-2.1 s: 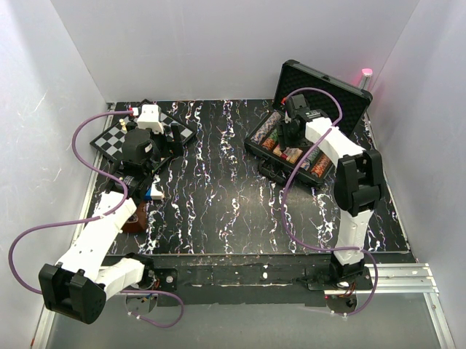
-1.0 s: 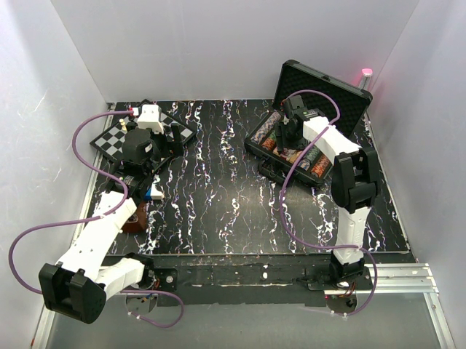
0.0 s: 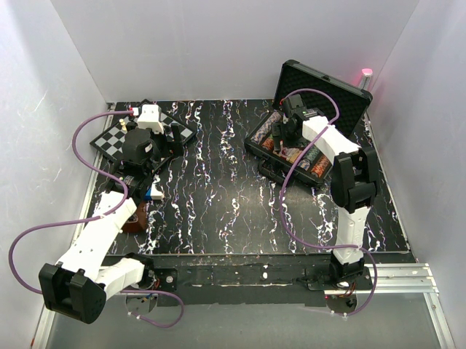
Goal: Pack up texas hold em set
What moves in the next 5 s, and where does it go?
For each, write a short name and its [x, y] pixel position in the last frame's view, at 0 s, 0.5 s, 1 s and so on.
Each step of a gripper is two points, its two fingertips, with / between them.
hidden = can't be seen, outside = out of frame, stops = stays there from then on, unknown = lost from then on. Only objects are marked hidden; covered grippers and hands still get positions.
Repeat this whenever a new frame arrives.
black poker chip case: [307, 125] [307, 125] [307, 125] [307, 125] [307, 125] [305, 128] [301, 136] [297, 143] stops
robot's left gripper: [155, 134]/[182, 135] [155, 134]/[182, 135] [155, 134]/[182, 135] [155, 134]/[182, 135] [155, 134]/[182, 135] [155, 134]/[182, 135] [155, 134]/[182, 135] [156, 134]/[183, 135] [157, 134]/[184, 136] [171, 137]/[198, 142] [171, 137]/[198, 143]
robot's right gripper: [279, 151]/[299, 148] [290, 119]/[314, 116] [333, 81]/[356, 82] [346, 67]/[364, 70] [346, 79]/[361, 83] [344, 83]/[356, 86] [330, 93]/[341, 97] [307, 123]/[320, 126] [301, 133]/[314, 135] [268, 167]/[285, 168] [254, 177]/[270, 178]

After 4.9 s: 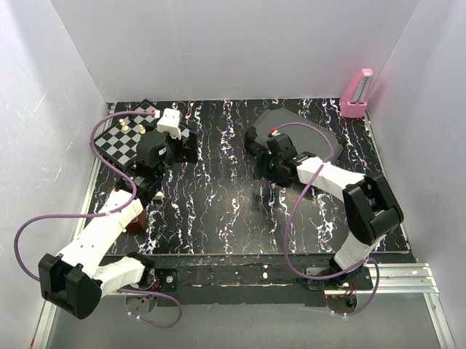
robot's right gripper: [254, 176]/[271, 177] [259, 177]/[270, 173] [269, 177]/[277, 170] [269, 177]/[274, 172] [272, 174]/[272, 174] [273, 168]/[273, 168] [276, 162]/[276, 162] [279, 158]/[279, 158] [279, 158]/[279, 158] [277, 156]/[278, 153] [274, 156]/[277, 152]

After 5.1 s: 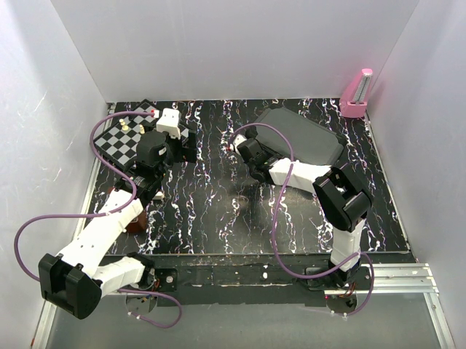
robot's left gripper: [170, 137]/[196, 142] [170, 137]/[196, 142] [170, 137]/[196, 142] [170, 137]/[196, 142] [170, 137]/[196, 142] [195, 137]/[218, 145] [242, 151]/[259, 155] [261, 157]/[272, 159] [275, 166]/[276, 167] [279, 164]/[279, 164] [279, 169]/[279, 169]
robot's right gripper: [272, 158]/[276, 152] [272, 159]/[277, 153] [273, 162]/[278, 155] [270, 161]/[277, 153] [267, 156]/[275, 149] [301, 144]/[308, 142] [301, 142]/[306, 141] [299, 146]/[303, 146] stops

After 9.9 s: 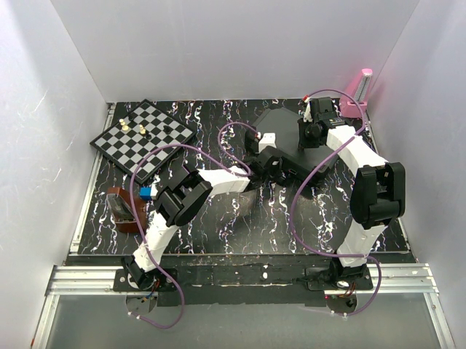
robot's left gripper: [277, 168]/[277, 168] [277, 167]/[277, 167] [278, 168]/[278, 168] [267, 164]/[272, 163] [256, 159]/[269, 159] [217, 139]/[239, 138] [175, 133]/[199, 127] [152, 142]/[175, 136] [149, 145]/[173, 140] stops
robot's right gripper: [299, 146]/[303, 146] [298, 148]/[302, 148] [298, 152]/[302, 152] [298, 153]/[302, 153] [298, 152]/[302, 152] [294, 146]/[306, 146] [273, 152]/[282, 150] [257, 173]/[271, 168] [260, 177]/[274, 168] stops

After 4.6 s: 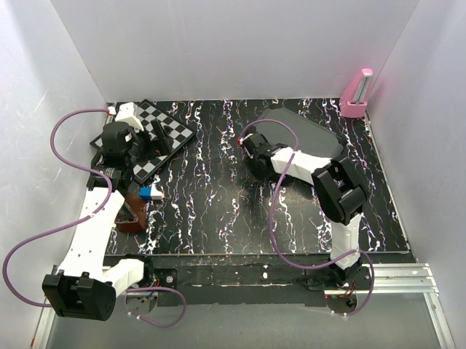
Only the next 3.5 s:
robot's right gripper: [264, 176]/[277, 166] [263, 175]/[276, 165] [263, 176]/[277, 166] [263, 176]/[277, 167] [264, 177]/[277, 168] [264, 176]/[278, 169] [258, 177]/[272, 168] [266, 147]/[280, 143]

